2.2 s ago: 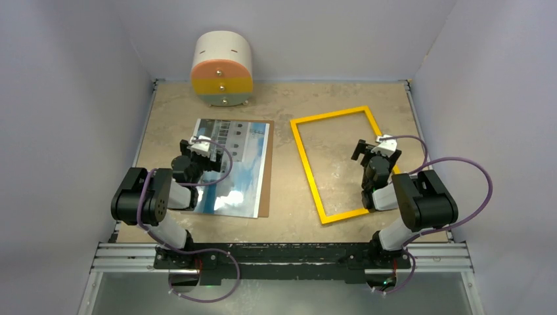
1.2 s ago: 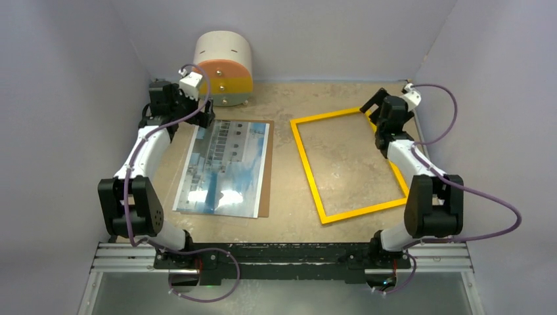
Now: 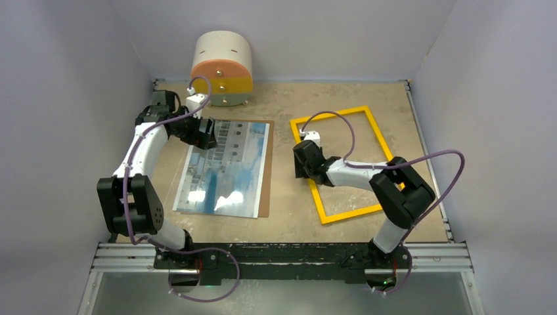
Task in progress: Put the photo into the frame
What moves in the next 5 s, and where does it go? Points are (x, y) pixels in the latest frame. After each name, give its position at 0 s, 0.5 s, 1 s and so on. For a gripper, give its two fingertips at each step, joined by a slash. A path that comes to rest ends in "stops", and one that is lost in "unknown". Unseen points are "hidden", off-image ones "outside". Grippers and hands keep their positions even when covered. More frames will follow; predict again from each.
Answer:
yellow wooden picture frame: (346, 162) (334, 162) (303, 147) (283, 137) (283, 137) (288, 137) (304, 139) (312, 141) (312, 146) (309, 150) (304, 155)
brown backing board: (231, 167) (231, 167) (231, 167) (231, 167) (231, 167) (231, 167) (231, 167) (230, 167) (229, 167) (225, 167) (219, 166)
robot's left gripper: (197, 136)/(217, 144) (198, 136)/(217, 145) (201, 135)/(220, 144) (200, 131)/(219, 140) (202, 131)/(221, 139) (206, 124)/(224, 132) (246, 101)/(263, 116) (241, 128)/(259, 141) (244, 135)/(261, 151) (238, 138)/(255, 155) (231, 149)/(247, 167)
robot's right gripper: (300, 170)/(312, 168) (292, 164)/(295, 163) (258, 132)/(262, 133) (260, 107)/(263, 109) (260, 109)/(262, 112) (291, 96)/(293, 108) (311, 89)/(316, 107) (319, 100)/(330, 111) (335, 126)/(344, 131) (336, 144)/(344, 146) (336, 153)/(345, 155)

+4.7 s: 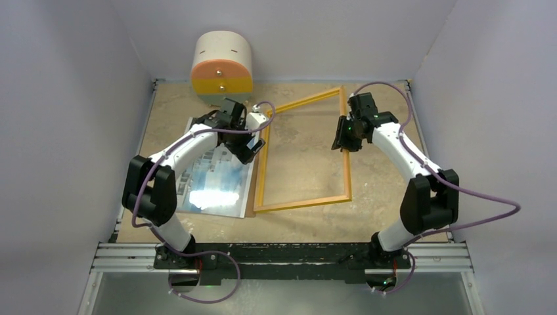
yellow wooden picture frame: (304, 151) (304, 157) (302, 163) (305, 164) (315, 162) (317, 162) stops
robot's left gripper: (236, 142)/(252, 160) (232, 152)/(247, 169) (235, 150)/(250, 168) (244, 150)/(257, 169) (255, 144)/(269, 163) (180, 122)/(202, 134) (138, 143)/(164, 150) (145, 149)/(170, 155) (153, 146)/(177, 153) (153, 145)/(177, 153) (155, 142)/(178, 153)
robot's right gripper: (333, 148)/(341, 149) (338, 160)/(346, 162) (339, 167)/(348, 168) (347, 162)/(357, 165) (339, 147)/(354, 154) (259, 132)/(273, 134) (256, 140)/(269, 143) (257, 137)/(269, 141) (258, 139)/(268, 145) (256, 139)/(264, 145) (253, 137)/(259, 144)

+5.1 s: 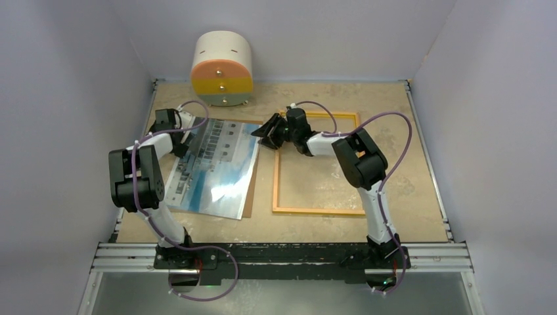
clear plastic sheet: (212, 166) (213, 165) (229, 162) (285, 167) (290, 168) (291, 168) (290, 167) (290, 163) (293, 159) (298, 152) (316, 147)
robot's left gripper: (156, 142)/(178, 153) (156, 142)/(178, 153) (145, 138)/(169, 149) (203, 126)/(221, 144) (224, 133)/(239, 152) (228, 139)/(241, 158) (230, 141)/(244, 160) (231, 141)/(244, 161) (233, 142)/(246, 161) (235, 135)/(249, 155) (247, 136)/(261, 155)
robot's right gripper: (252, 135)/(258, 141) (238, 133)/(241, 136) (274, 122)/(274, 122) (327, 143)/(332, 145) (330, 148)/(350, 157) (324, 177)/(341, 188) (315, 174)/(324, 185) (316, 162)/(319, 169) (312, 154)/(313, 157) (321, 141)/(321, 141) (345, 146)/(345, 146)

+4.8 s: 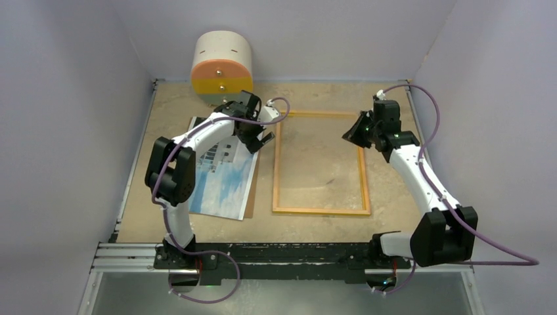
yellow wooden picture frame: (319, 162) (319, 162) (319, 162) (319, 162) (315, 163) (304, 164) (300, 164) stops
photo of building and sky: (216, 168) (216, 168) (210, 167) (204, 166) stops
clear plastic sheet: (316, 144) (317, 154) (319, 155) (321, 157) (317, 163) (304, 166) (298, 152) (282, 128) (289, 147) (294, 158) (296, 161)
robot's left gripper: (244, 131)/(258, 150) (246, 142)/(260, 160) (238, 139)/(251, 159) (268, 133)/(283, 149) (266, 145)/(277, 157) (257, 146)/(266, 159) (239, 122)/(255, 138) (204, 116)/(224, 126) (200, 123)/(220, 134) (200, 126)/(220, 137) (203, 135)/(222, 146)
robot's right gripper: (344, 136)/(344, 136) (344, 152)/(344, 152) (346, 154)/(346, 154) (350, 157)/(350, 157) (346, 165)/(346, 165) (333, 171)/(333, 171) (326, 150)/(326, 150) (310, 119)/(310, 119) (313, 144)/(313, 144) (322, 155)/(322, 155) (324, 160)/(324, 160)

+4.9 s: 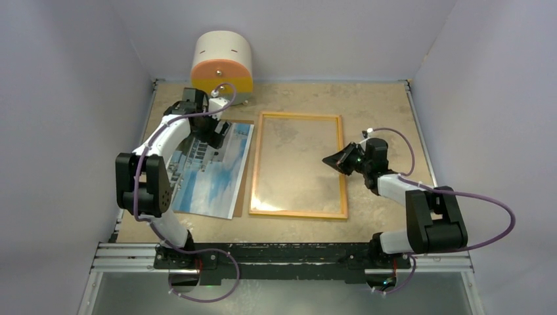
robot's left gripper: (202, 134)/(221, 145) (213, 138)/(231, 151) (224, 141)/(240, 156) (228, 144)/(244, 159) (230, 143)/(246, 159) (235, 144)/(250, 160) stops
robot's right gripper: (324, 159)/(324, 159) (325, 162)/(325, 162) (325, 162)/(325, 162) (326, 164)/(326, 164) (325, 159)/(325, 159) (323, 157)/(323, 157) (323, 155)/(323, 155) (322, 154)/(322, 154) (317, 148)/(329, 155) (317, 152)/(334, 159) (313, 145)/(329, 152)

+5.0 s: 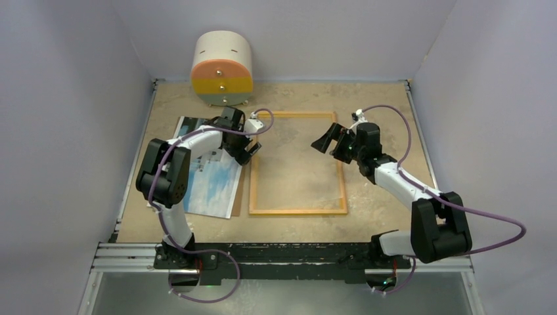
robot's right gripper: (312, 145)/(329, 152) (310, 148)/(327, 155) (312, 153)/(332, 160) (314, 156)/(335, 161) (316, 158)/(338, 163) (315, 160)/(337, 165) (314, 158)/(335, 163) (313, 156)/(334, 161) (312, 153)/(332, 159) (314, 151)/(330, 160) (302, 157)/(312, 167)

